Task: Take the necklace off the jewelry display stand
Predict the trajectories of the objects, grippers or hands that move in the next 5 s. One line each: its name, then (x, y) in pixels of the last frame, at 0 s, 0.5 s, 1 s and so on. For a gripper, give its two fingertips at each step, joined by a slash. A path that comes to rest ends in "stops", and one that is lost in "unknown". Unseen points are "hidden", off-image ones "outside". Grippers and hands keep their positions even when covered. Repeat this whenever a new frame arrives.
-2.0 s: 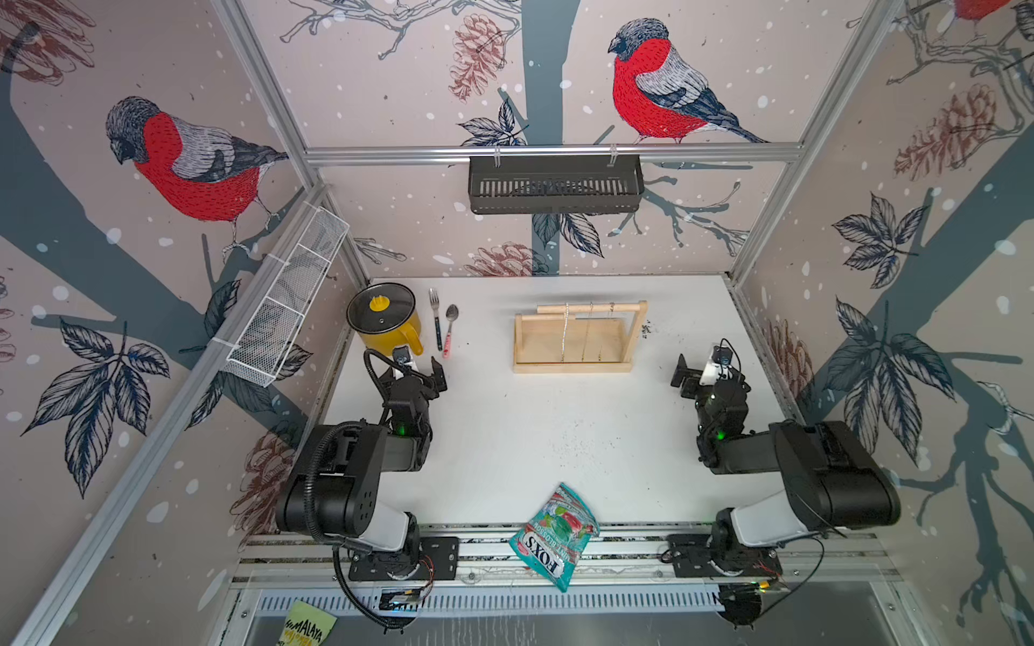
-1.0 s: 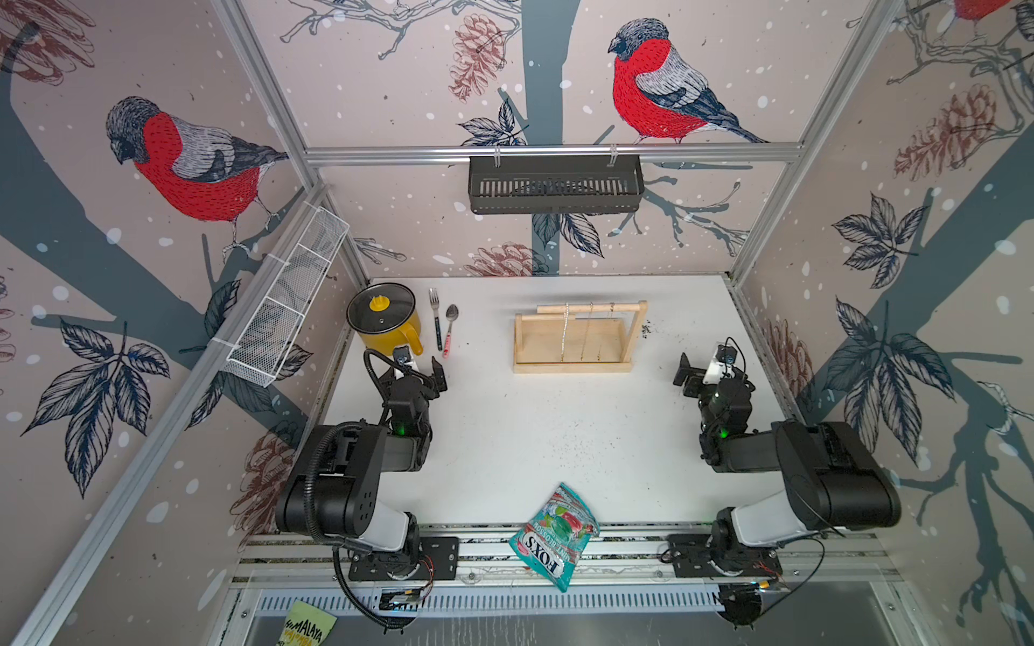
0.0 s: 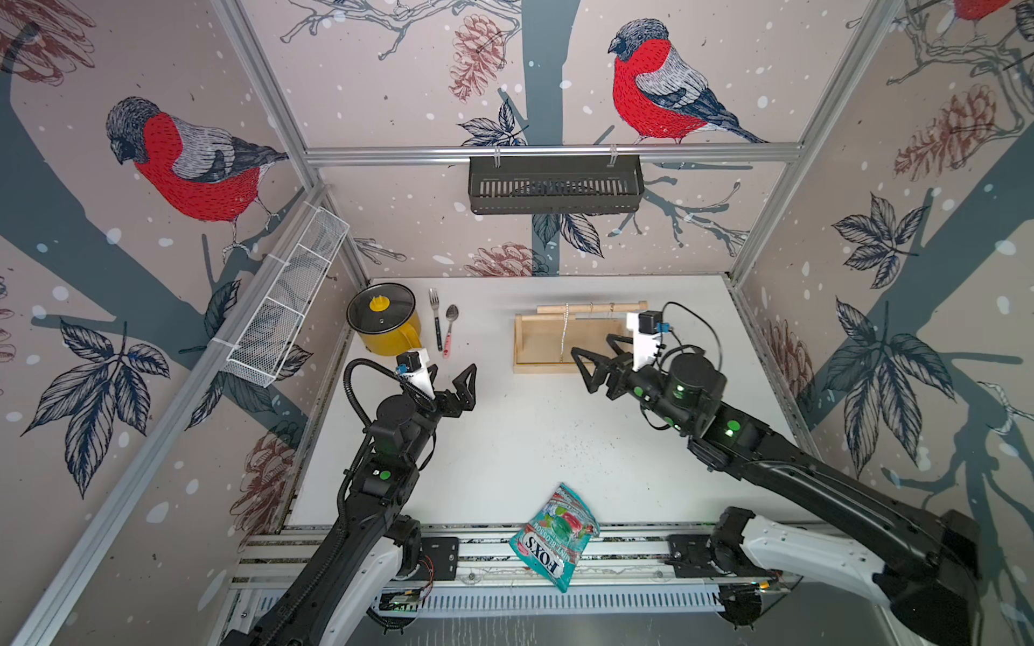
robot's left gripper: (437, 366)/(473, 366) (439, 380)/(474, 380) (442, 382)/(476, 382) (444, 383)/(478, 384) (445, 385)/(478, 385) (447, 387)/(480, 387) (448, 388)/(480, 388) (451, 386)/(483, 387) (468, 370)/(498, 373) (502, 354)/(526, 368) (524, 338)/(545, 354)
robot's right gripper: (575, 348)/(607, 336) (541, 335)/(572, 332) (544, 327)/(567, 326) (551, 323)/(568, 322) (553, 319)/(570, 318) (555, 317)/(563, 316) (556, 316)/(558, 315) (539, 313)/(541, 312) (529, 308)/(531, 308) stops

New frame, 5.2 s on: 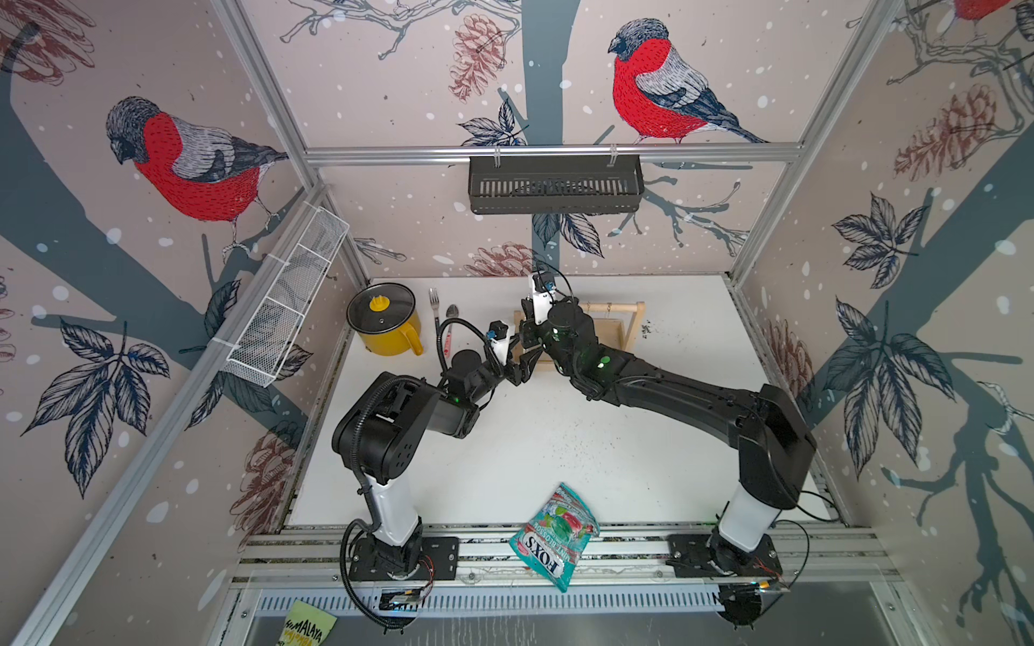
white pearl necklace: hidden hidden (515, 346) (511, 341) (508, 345) (509, 377) (508, 410) (505, 424) (501, 431) stops
robot's left gripper: (523, 335)/(543, 348) (520, 342)/(537, 353) (517, 342)/(525, 348) (511, 352)/(518, 356) (508, 358)/(510, 359) (512, 409)/(514, 410) (499, 428)/(500, 428) (501, 449)/(502, 450) (504, 467)/(506, 467) stops
robot's right gripper: (523, 301)/(525, 301) (515, 296)/(517, 296) (506, 299)/(508, 298) (503, 297)/(504, 296) (505, 306)/(507, 305) (507, 340)/(509, 339) (510, 375)/(512, 374) (513, 372)/(515, 371) (507, 379)/(509, 378) (505, 383)/(506, 382) (504, 387)/(506, 387)

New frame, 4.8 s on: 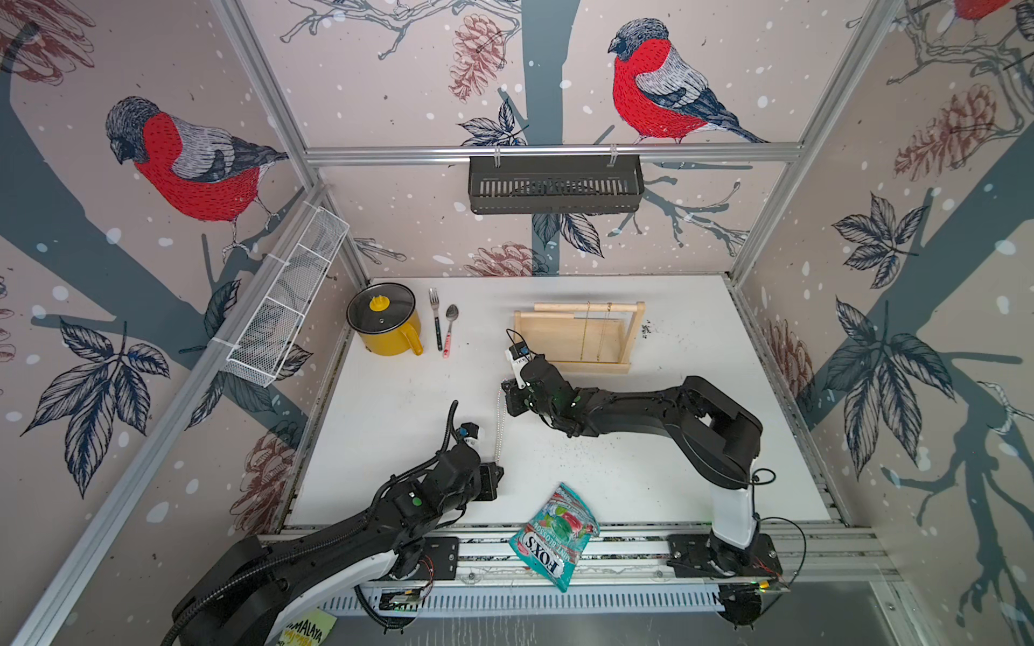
robot's left gripper: (501, 473)/(502, 473) (504, 472)/(505, 472) (508, 471)/(509, 471) (506, 470)/(518, 469) (491, 474)/(509, 473) (491, 464)/(503, 464) (473, 416)/(512, 418) (476, 384)/(517, 389) (461, 374)/(504, 376) (449, 378)/(492, 376) (458, 377)/(499, 375)
robot's right gripper: (503, 385)/(504, 384) (505, 391)/(506, 390) (506, 393)/(507, 392) (500, 394)/(511, 390) (495, 389)/(512, 383) (488, 378)/(517, 363) (534, 344)/(571, 332) (589, 327)/(615, 324) (572, 326)/(591, 322) (570, 322)/(589, 319) (573, 317)/(588, 315)

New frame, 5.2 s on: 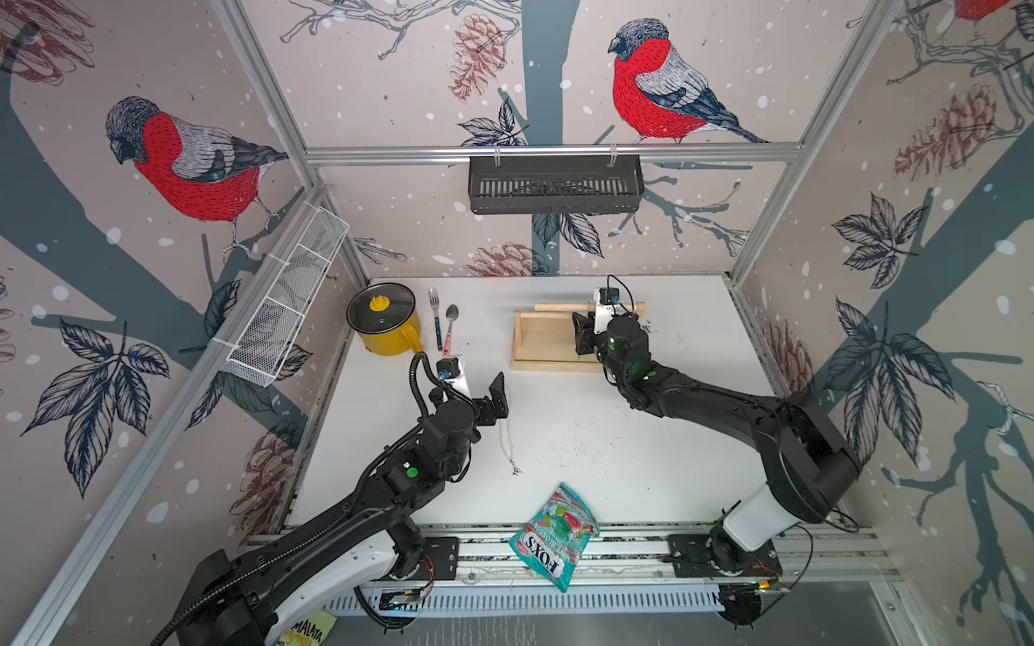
wooden jewelry display stand: (575, 336) (571, 332) (563, 331) (554, 331) (558, 329) stops
robot's left gripper: (459, 377)/(501, 375) (470, 383)/(510, 382) (485, 391)/(523, 396) (488, 389)/(525, 395) (464, 361)/(497, 354) (482, 368)/(510, 362) (493, 367)/(519, 362) stops
robot's right gripper: (573, 315)/(587, 313) (576, 308)/(583, 307) (569, 306)/(570, 306) (552, 308)/(553, 307) (558, 306)/(558, 306) (586, 304)/(587, 303) (578, 310)/(580, 309) (563, 304)/(564, 304) (550, 301)/(550, 301) (532, 303)/(533, 302) (517, 300)/(518, 300)

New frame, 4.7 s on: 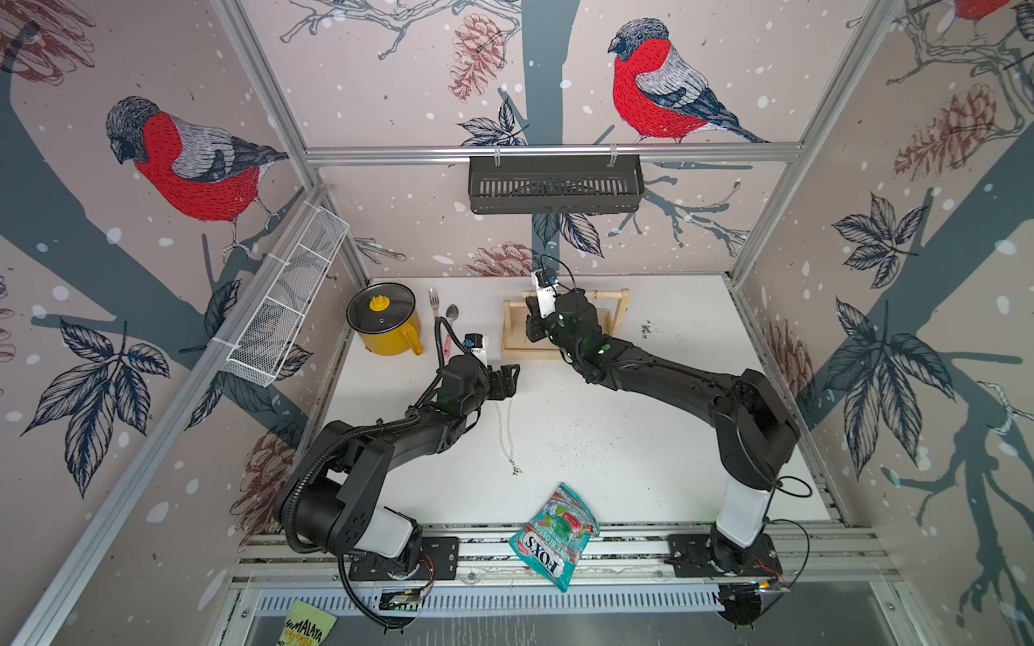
robot's left gripper: (492, 368)/(519, 368) (493, 366)/(519, 366) (488, 371)/(516, 371) (501, 379)/(522, 384) (515, 364)/(534, 373) (521, 359)/(538, 367) stops

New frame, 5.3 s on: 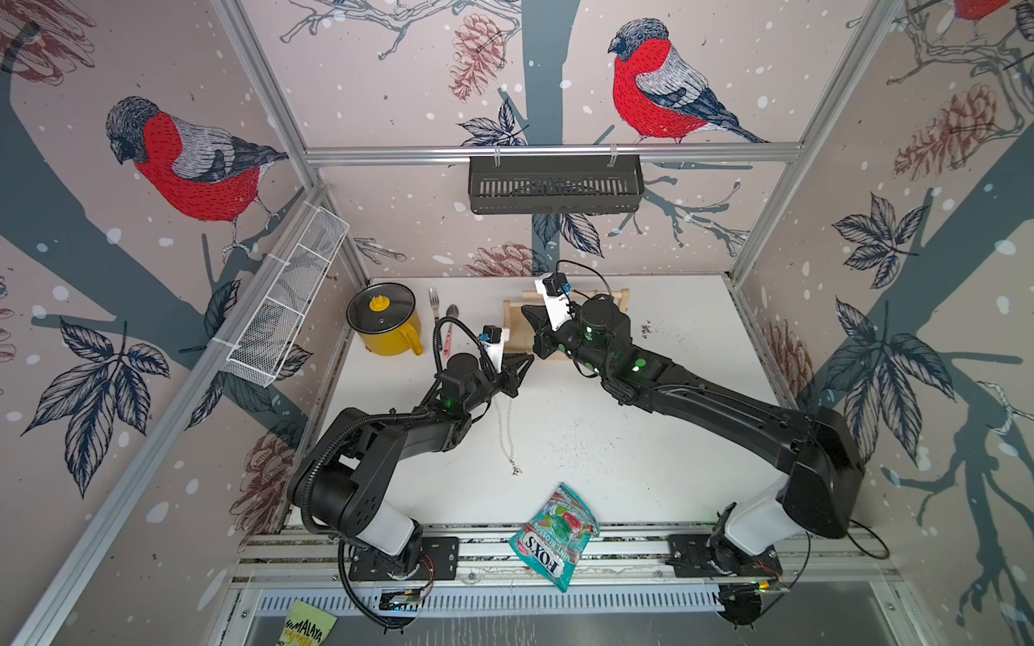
thin silver chain necklace: (528, 342) (528, 339) (537, 347) (554, 377) (568, 411) (572, 426) (567, 430) (563, 423) (563, 409) (563, 399) (562, 397)
robot's left gripper: (529, 355)/(534, 357) (531, 354)/(532, 354) (538, 369)/(539, 370) (554, 412)/(555, 413) (560, 450)/(561, 451) (567, 455)/(568, 456) (566, 464)/(567, 464) (567, 467)/(571, 468) (565, 466)/(572, 468) (545, 452)/(555, 455) (507, 438)/(523, 441)
robot's right gripper: (522, 309)/(522, 309) (521, 311)/(522, 311) (534, 309)/(535, 309) (557, 337)/(557, 337) (576, 374)/(577, 373) (580, 380)/(581, 380) (566, 388)/(567, 388) (557, 378)/(557, 377) (552, 379)/(562, 376) (553, 372)/(572, 366) (561, 388)/(564, 387)

